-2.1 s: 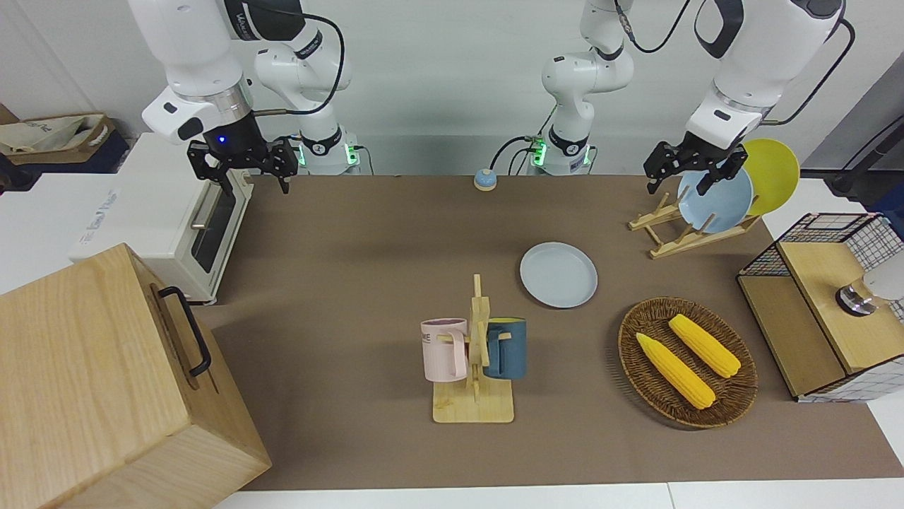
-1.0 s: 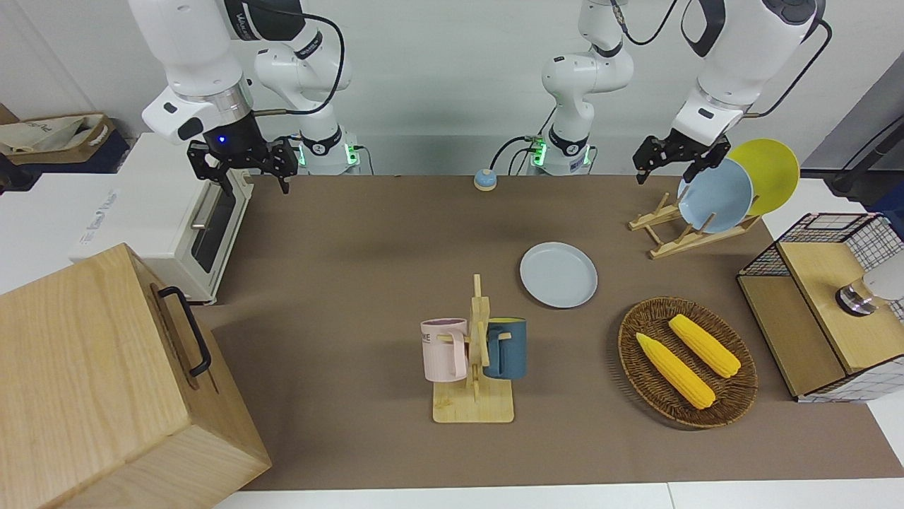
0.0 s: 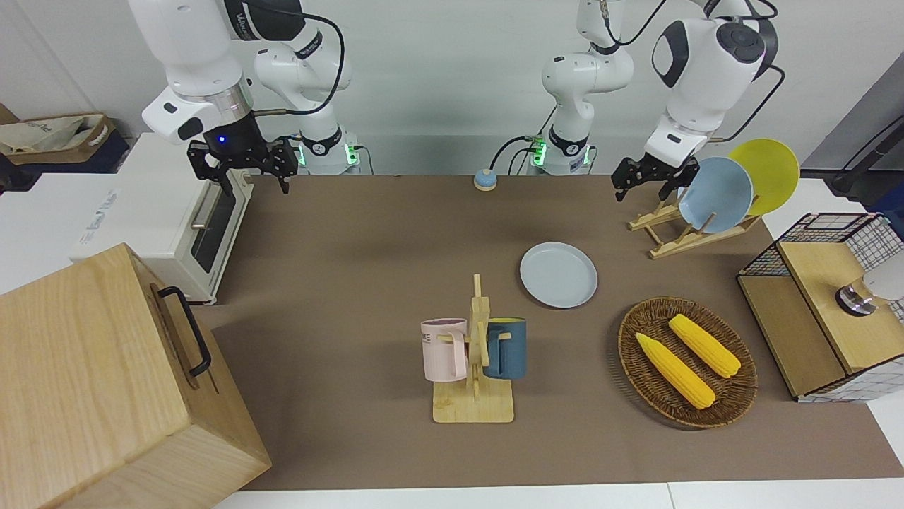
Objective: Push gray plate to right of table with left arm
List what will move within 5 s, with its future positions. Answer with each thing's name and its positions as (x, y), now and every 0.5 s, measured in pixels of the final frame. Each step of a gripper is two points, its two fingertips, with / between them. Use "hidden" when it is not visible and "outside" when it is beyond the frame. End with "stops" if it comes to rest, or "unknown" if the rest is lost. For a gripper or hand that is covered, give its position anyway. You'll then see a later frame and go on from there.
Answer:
gray plate: (558, 274) (558, 274) (558, 274) (558, 274) (558, 274) (558, 274) (558, 274) (557, 274) (557, 274) (547, 272) (534, 269)
robot's left gripper: (619, 200)/(659, 198) (601, 218)/(639, 217) (596, 227)/(633, 226) (586, 240)/(621, 238) (574, 256)/(608, 254) (571, 261)/(604, 259) (569, 263)/(602, 261) (570, 263)/(602, 261) (579, 267)/(591, 266) (583, 268)/(587, 268) (568, 267)/(569, 267)

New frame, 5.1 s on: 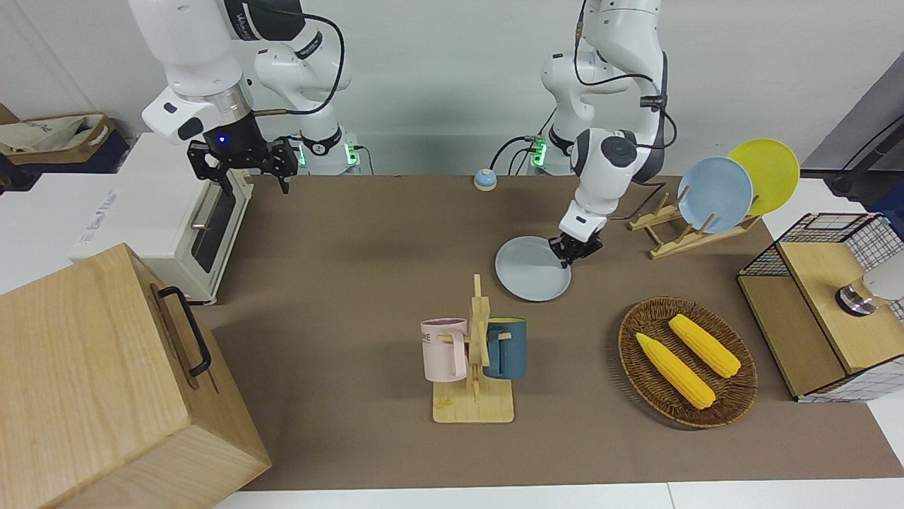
gray plate: (533, 269) (497, 263) (453, 259) (419, 265) (390, 265) (363, 264) stops
robot's left gripper: (565, 267)/(565, 267) (527, 263)/(528, 263) (485, 258)/(485, 258) (452, 263)/(453, 263) (417, 263)/(418, 263) (398, 262)/(398, 262) (387, 264)/(401, 262) (377, 263)/(411, 259) (387, 266)/(422, 262) (418, 264)/(453, 261) (471, 259)/(508, 256)

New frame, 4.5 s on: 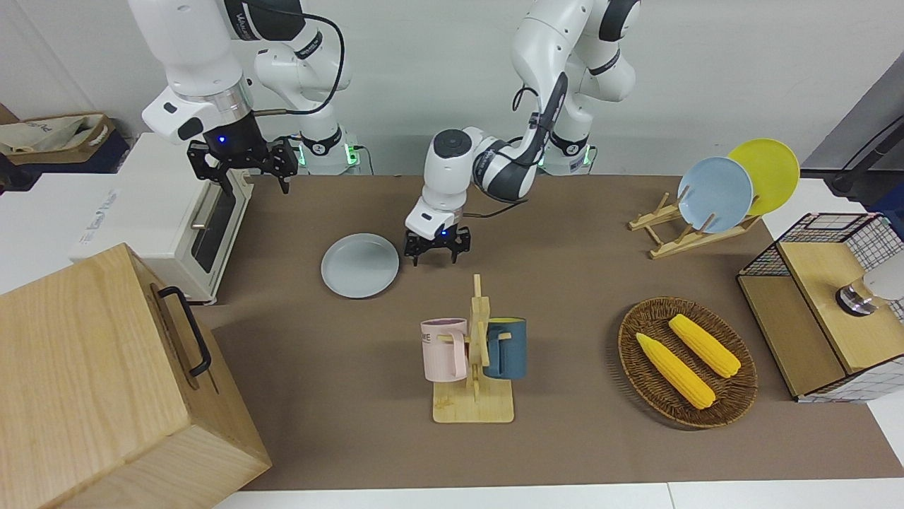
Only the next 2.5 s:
robot's left gripper: (415, 265)/(450, 262) (466, 259)/(503, 256) (550, 240)/(589, 240) (595, 225)/(636, 226) (632, 207)/(676, 206) unknown

